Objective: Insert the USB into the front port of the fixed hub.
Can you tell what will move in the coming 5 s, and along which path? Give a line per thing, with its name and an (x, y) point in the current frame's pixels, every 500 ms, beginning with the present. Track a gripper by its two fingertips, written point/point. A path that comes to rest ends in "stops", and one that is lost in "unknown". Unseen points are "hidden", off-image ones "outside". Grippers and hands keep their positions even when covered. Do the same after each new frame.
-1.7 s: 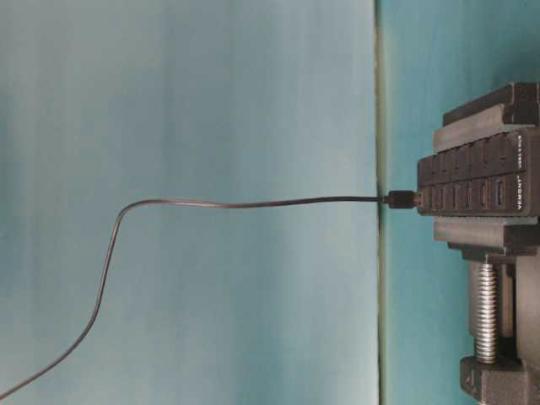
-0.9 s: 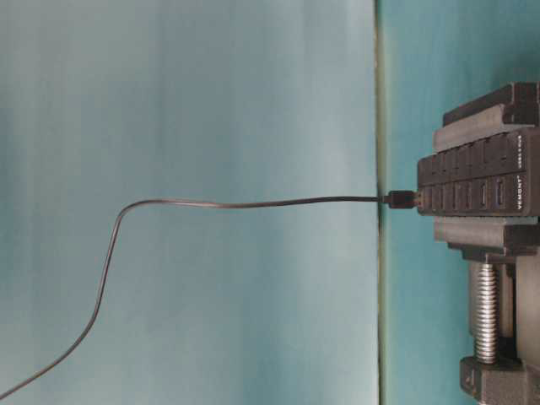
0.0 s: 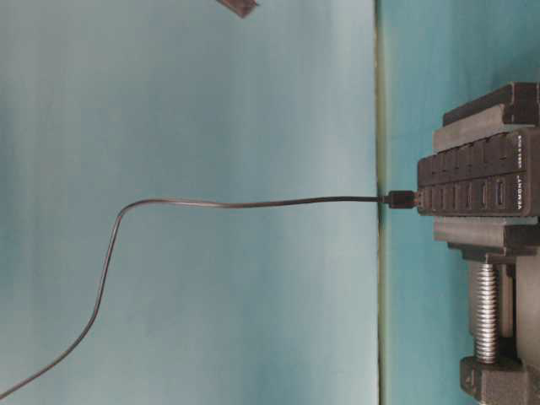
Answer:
robot's right gripper: (258, 13)/(258, 13) (299, 54)/(299, 54) (314, 88)/(314, 88) (327, 116)/(327, 116) (357, 154)/(357, 154) (376, 175)/(376, 175) (379, 179)/(379, 179) (368, 195)/(363, 193) (398, 202)/(370, 188) (401, 203)/(372, 189) (403, 212)/(374, 198)

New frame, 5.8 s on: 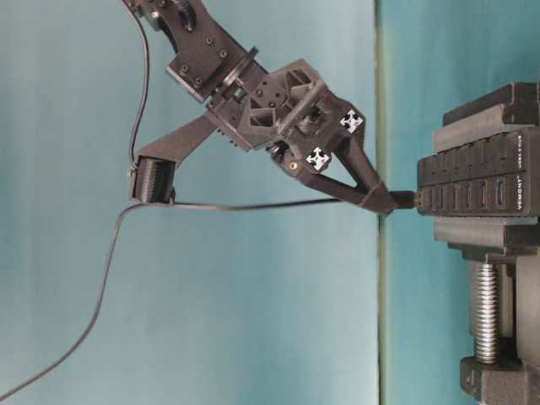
black USB plug: (403, 199) (403, 200) (393, 202) (373, 190) (363, 186) (362, 183) (369, 182) (403, 188) (447, 197) (459, 197) (461, 195)
robot's right gripper: (394, 216)/(387, 212) (392, 215)/(389, 214) (373, 217)/(371, 215) (354, 205)/(352, 203) (330, 203)/(329, 202) (336, 199)/(335, 197) (343, 198)/(342, 197) (375, 205)/(374, 204) (424, 218)/(422, 216) (430, 217)/(428, 215) (432, 213)/(430, 211)

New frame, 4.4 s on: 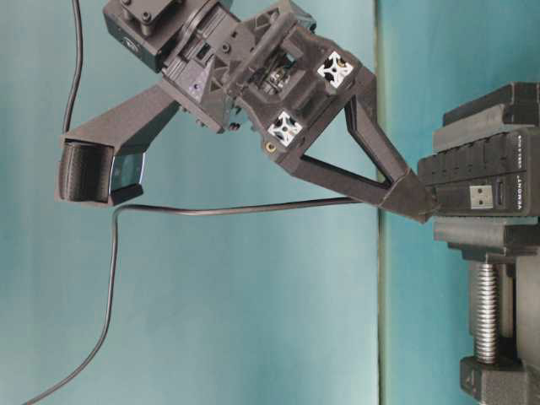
black USB plug: (459, 197) (460, 196) (462, 194) (467, 197) (469, 198) (469, 196) (475, 189) (478, 194) (480, 194) (482, 193) (484, 193)
robot's right gripper: (431, 217)/(429, 216) (435, 211)/(432, 210) (432, 213)/(430, 211) (441, 215)/(439, 213) (446, 212)/(443, 211) (452, 203)/(449, 201) (455, 196)/(452, 194) (459, 205)/(456, 204) (469, 205)/(466, 204) (482, 204)/(478, 203) (494, 197)/(491, 196)

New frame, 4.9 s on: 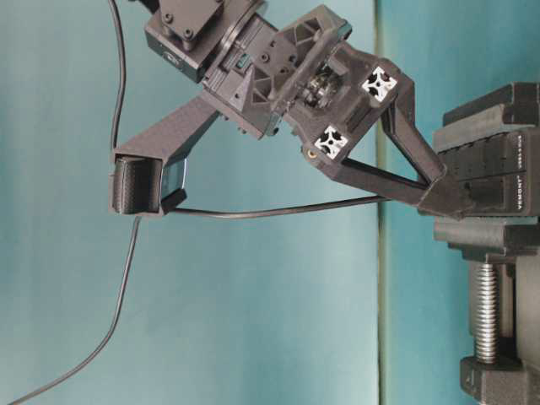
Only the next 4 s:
robot's right gripper: (494, 196)/(491, 195) (492, 197)/(490, 196) (489, 202)/(486, 201) (486, 223)/(474, 215) (505, 225)/(475, 210) (494, 226)/(467, 209) (469, 188)/(448, 176) (423, 141)/(410, 137) (386, 95)/(379, 100)

